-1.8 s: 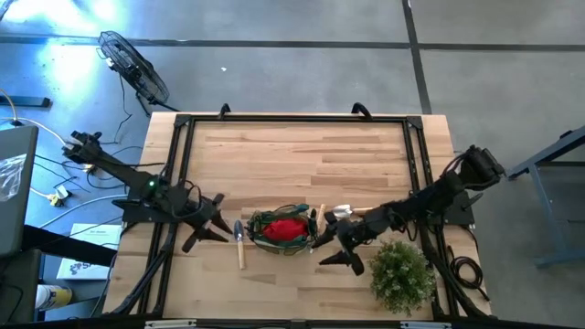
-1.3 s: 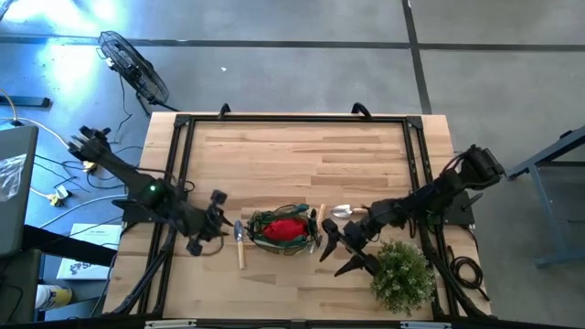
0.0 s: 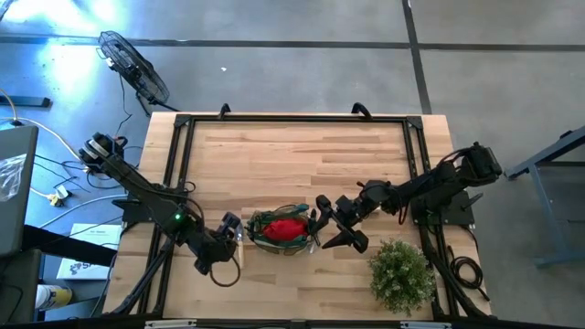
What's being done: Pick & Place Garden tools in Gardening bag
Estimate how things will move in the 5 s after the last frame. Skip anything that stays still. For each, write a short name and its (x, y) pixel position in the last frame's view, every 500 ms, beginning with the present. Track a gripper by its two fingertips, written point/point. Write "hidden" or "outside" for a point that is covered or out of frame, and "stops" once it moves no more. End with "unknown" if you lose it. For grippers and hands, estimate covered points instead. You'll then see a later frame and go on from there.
robot's left gripper: (238, 247)/(234, 253) (238, 247)/(235, 255) (239, 245)/(234, 260) (243, 244)/(237, 261) (241, 250)/(229, 263) (246, 253)/(234, 263) (247, 254)/(235, 264) (244, 254)/(233, 265) (244, 254)/(232, 265) (248, 251)/(236, 260) (248, 252)/(236, 260)
robot's right gripper: (322, 246)/(311, 234) (322, 246)/(311, 233) (322, 246)/(311, 233) (322, 246)/(311, 234) (319, 244)/(309, 231) (319, 243)/(309, 231) (313, 238)/(306, 225) (312, 233)/(306, 220) stops

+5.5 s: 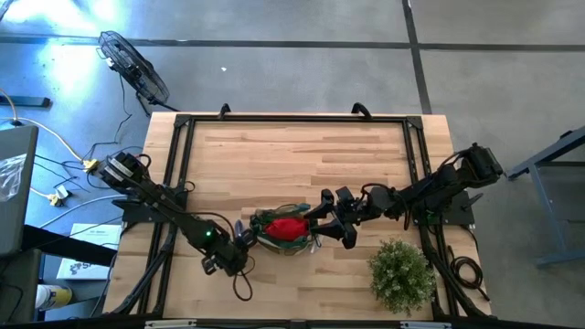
narrow trowel with wooden handle: (240, 243) hidden hidden hidden hidden (252, 247) (258, 242) (263, 240) (262, 228) (260, 221) (265, 227)
robot's left gripper: (245, 254)/(236, 260) (242, 257)/(239, 259) (238, 255)/(236, 258) (241, 251)/(239, 255) (251, 252)/(251, 256) (262, 242)/(262, 247) (264, 239)/(266, 243) (268, 238)/(271, 243) (262, 226)/(265, 230) (267, 213)/(270, 216) (265, 223)/(269, 227)
robot's right gripper: (311, 229)/(305, 217) (311, 229)/(305, 218) (318, 237)/(309, 225) (343, 263)/(327, 251) (351, 273)/(333, 264) (356, 277)/(338, 269) (354, 273)/(336, 265) (358, 269)/(339, 263) (371, 236)/(353, 229) (369, 225)/(356, 213) (355, 215)/(348, 199)

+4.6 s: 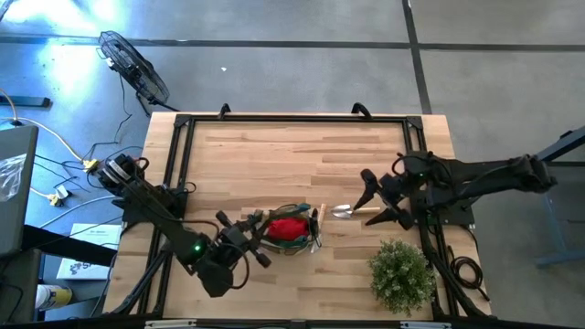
narrow trowel with wooden handle: (260, 220) (267, 230) (277, 238) (288, 244) (287, 249) (285, 255) (285, 250) (283, 247) (279, 246) stops
robot's left gripper: (267, 213)/(270, 216) (269, 229)/(272, 232) (279, 237)/(282, 240) (292, 241)/(295, 244) (290, 247)/(293, 250) (287, 254)/(290, 258) (287, 252)/(290, 255) (283, 237)/(286, 240) (281, 235)/(284, 238) (281, 241)/(284, 244) (281, 243)/(284, 246)
robot's right gripper: (365, 224)/(354, 210) (353, 212)/(347, 196) (355, 216)/(348, 200) (359, 222)/(351, 207) (359, 222)/(351, 207) (359, 222)/(351, 207) (361, 226)/(352, 211) (368, 240)/(358, 225) stops

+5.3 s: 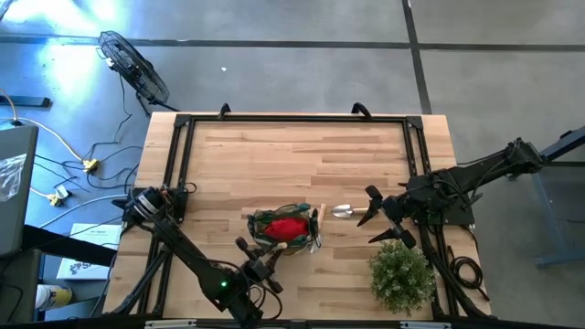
robot's left gripper: (281, 243)/(283, 246) (277, 241)/(280, 244) (275, 242)/(279, 247) (276, 240)/(281, 246) (279, 240)/(284, 246) (287, 244)/(292, 251) (297, 259)/(302, 266) (295, 255)/(296, 256) (277, 262)/(277, 262) (277, 255)/(277, 255) (277, 260)/(277, 260)
robot's right gripper: (368, 241)/(358, 226) (368, 241)/(358, 227) (368, 241)/(358, 226) (368, 241)/(358, 227) (368, 241)/(358, 227) (362, 233)/(354, 217) (354, 214)/(351, 198) (348, 190)/(348, 189) (340, 180)/(340, 180) (327, 187)/(327, 187) (323, 187)/(323, 187)

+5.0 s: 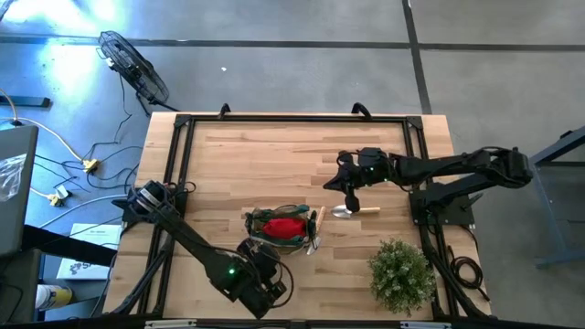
green gardening bag with red contents: (281, 228) (281, 228) (281, 228) (282, 226) (284, 223) (291, 217) (298, 211) (303, 206) stops
robot's left gripper: (277, 260)/(277, 260) (275, 272)/(275, 272) (263, 255)/(263, 255) (264, 247)/(264, 247) (255, 235)/(255, 235) (255, 220)/(255, 220) (248, 204)/(248, 204) (249, 192)/(249, 192) (245, 196)/(245, 196) (241, 211)/(241, 211) (242, 199)/(242, 199)
robot's right gripper: (323, 187)/(323, 187) (317, 192)/(317, 192) (312, 193)/(312, 193) (313, 210)/(313, 210) (313, 219)/(313, 219) (316, 227)/(316, 227) (318, 230)/(318, 230) (320, 235)/(320, 235) (317, 238)/(317, 238) (324, 228)/(324, 228) (334, 196)/(334, 196)

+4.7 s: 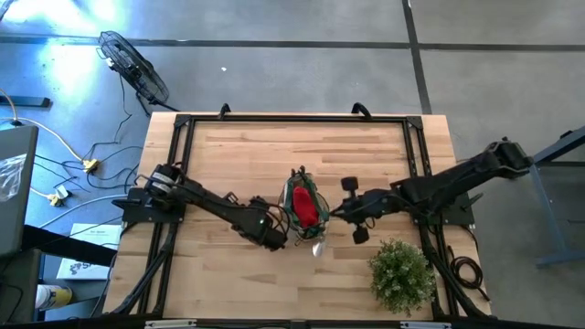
narrow trowel with wooden handle: hidden hidden (282, 208) (282, 208) (282, 208) hidden hidden hidden hidden (291, 189) (291, 189)
robot's left gripper: (241, 211)/(241, 211) (250, 196)/(250, 196) (255, 225)/(255, 225) (281, 242)/(281, 242) (285, 225)/(285, 225) (285, 208)/(285, 208) (282, 192)/(282, 192) (272, 181)/(272, 181) (256, 203)/(256, 203) (257, 228)/(257, 228) (259, 226)/(259, 226)
robot's right gripper: (329, 215)/(329, 215) (334, 193)/(334, 193) (339, 187)/(339, 187) (329, 197)/(329, 197) (325, 208)/(325, 208) (322, 225)/(322, 225) (323, 232)/(323, 232) (322, 236)/(322, 236) (340, 221)/(340, 221) (358, 204)/(357, 193) (363, 206)/(364, 195)

